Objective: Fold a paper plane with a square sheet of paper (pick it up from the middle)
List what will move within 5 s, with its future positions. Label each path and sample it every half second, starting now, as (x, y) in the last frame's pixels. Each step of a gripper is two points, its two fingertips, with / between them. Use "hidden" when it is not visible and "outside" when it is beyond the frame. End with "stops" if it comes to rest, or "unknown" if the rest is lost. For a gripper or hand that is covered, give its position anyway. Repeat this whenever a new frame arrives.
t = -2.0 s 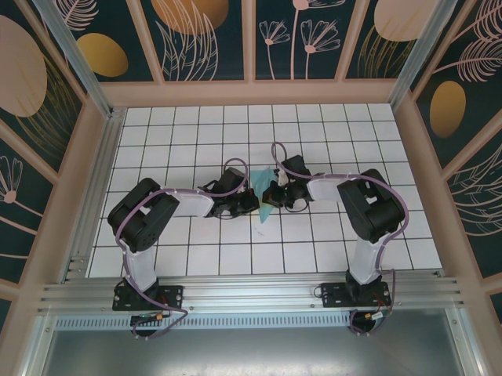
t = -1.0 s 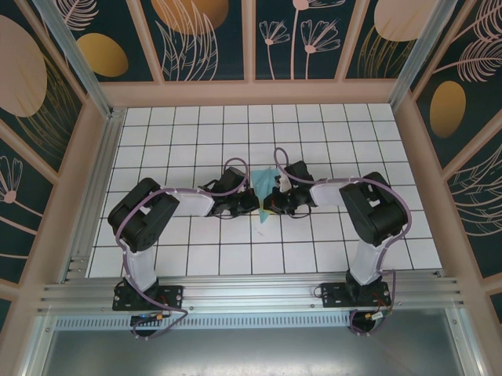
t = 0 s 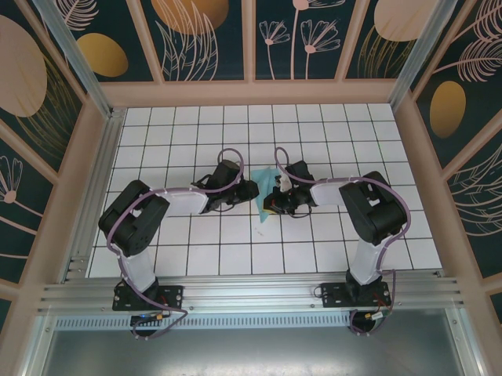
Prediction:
robot's left gripper: (250, 194)/(257, 191) (255, 192)/(259, 191) (255, 189)/(255, 189) (254, 191)/(254, 191) (255, 189)/(255, 189) (255, 189)/(255, 189) (255, 189)/(255, 189) (255, 189)/(255, 189) (255, 189)/(255, 189) (252, 187)/(257, 186) (251, 181)/(253, 181)
robot's right gripper: (263, 209)/(263, 209) (263, 209)/(264, 210) (261, 208)/(264, 210) (262, 207)/(265, 208) (262, 212)/(263, 213) (260, 215)/(262, 215) (259, 219)/(261, 220) (274, 191)/(275, 191) (263, 194)/(264, 194) stops

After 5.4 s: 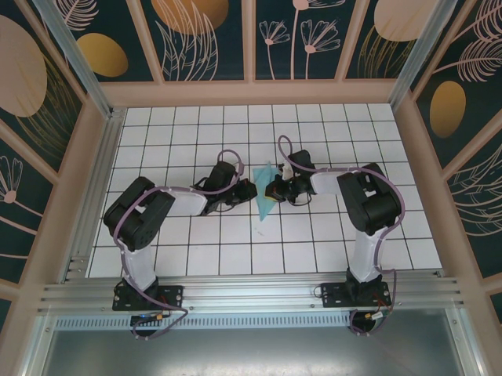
robot's left gripper: (256, 192)/(257, 191) (257, 182)/(257, 181) (255, 181)/(257, 180) (259, 200)/(260, 200) (264, 208)/(264, 208) stops
robot's right gripper: (265, 196)/(265, 196) (265, 196)/(265, 196) (265, 196)/(266, 196) (265, 196)/(266, 196) (265, 196)/(266, 196) (270, 183)/(271, 183) (269, 175)/(270, 176) (264, 177)/(265, 178) (262, 190)/(263, 191) (264, 174)/(265, 174) (275, 154)/(276, 154)

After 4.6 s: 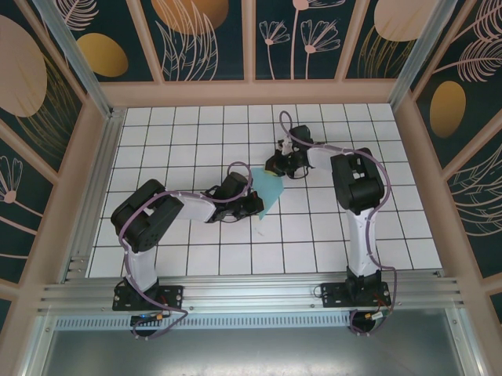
light blue folded paper: (266, 187) (266, 187) (265, 187) (264, 187) (263, 187) (263, 186) (263, 185) (263, 185) (263, 185) (267, 183) (282, 178)
robot's left gripper: (262, 210)/(262, 209) (261, 210)/(262, 210) (261, 211)/(261, 211) (261, 212)/(261, 212) (263, 219)/(263, 219) (259, 232)/(260, 232) (238, 203)/(246, 201) (242, 193)/(249, 189) (240, 191)/(247, 186) (239, 194)/(247, 190) (224, 192)/(239, 183)
robot's right gripper: (265, 170)/(266, 171) (277, 153)/(278, 153) (265, 186)/(266, 187) (261, 190)/(262, 190) (261, 190)/(262, 191) (262, 187)/(263, 187) (270, 173)/(279, 178) (269, 181)/(278, 184) (258, 185)/(265, 187) (258, 185)/(261, 187) (271, 178)/(271, 178)

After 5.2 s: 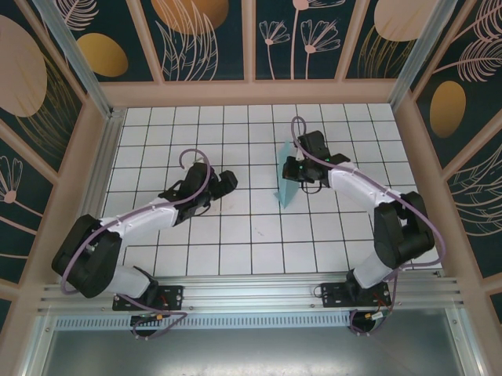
light blue folded paper: (288, 175) (326, 190) (314, 186) (294, 192) (283, 193) (282, 193) (277, 193) (273, 193) (264, 189) (253, 181) (243, 174)
robot's left gripper: (211, 190)/(231, 179) (191, 188)/(214, 176) (175, 189)/(197, 174) (170, 190)/(192, 174) (177, 192)/(198, 177) (195, 194)/(214, 181) (202, 194)/(219, 181) (205, 195)/(221, 183) (221, 208)/(234, 196) (232, 195)/(238, 188) (232, 187)/(234, 183)
robot's right gripper: (285, 172)/(286, 172) (314, 182)/(314, 182) (299, 187)/(299, 186) (284, 196)/(290, 195) (244, 185)/(254, 184) (301, 186)/(311, 190) (289, 185)/(297, 188) (285, 183)/(286, 184) (262, 181)/(262, 182) (256, 172)/(256, 172) (254, 168)/(254, 169)

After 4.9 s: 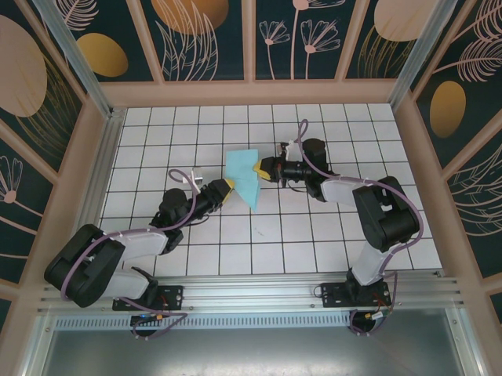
light blue folded paper: (243, 175) (243, 176) (245, 182) (247, 190) (249, 199) (252, 200) (255, 201) stops
robot's left gripper: (232, 187)/(234, 183) (231, 188)/(233, 185) (231, 189)/(231, 189) (233, 201)/(233, 201) (237, 205)/(237, 205) (240, 205)/(240, 205) (244, 205)/(244, 205) (246, 206)/(249, 204) (253, 200)/(254, 200) (247, 203)/(252, 201) (246, 204)/(247, 204)
robot's right gripper: (254, 168)/(254, 169) (254, 168)/(254, 169) (254, 172)/(256, 177) (262, 187)/(268, 191) (257, 201)/(259, 202) (257, 206)/(259, 206) (261, 210)/(263, 210) stops

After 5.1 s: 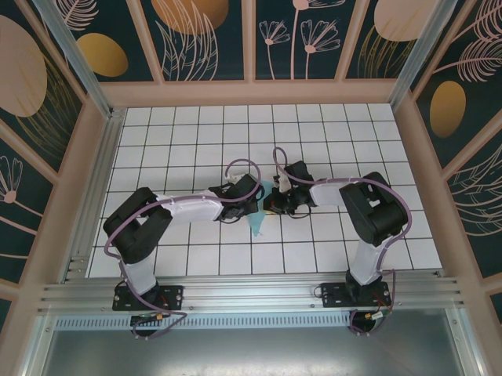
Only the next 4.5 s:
robot's left gripper: (246, 204)/(248, 204) (255, 201)/(257, 201) (255, 203)/(264, 202) (260, 204)/(267, 202) (257, 205)/(261, 203) (261, 202)/(267, 198) (261, 203)/(266, 199) (261, 203)/(267, 198) (261, 204)/(266, 201) (262, 204)/(265, 202)

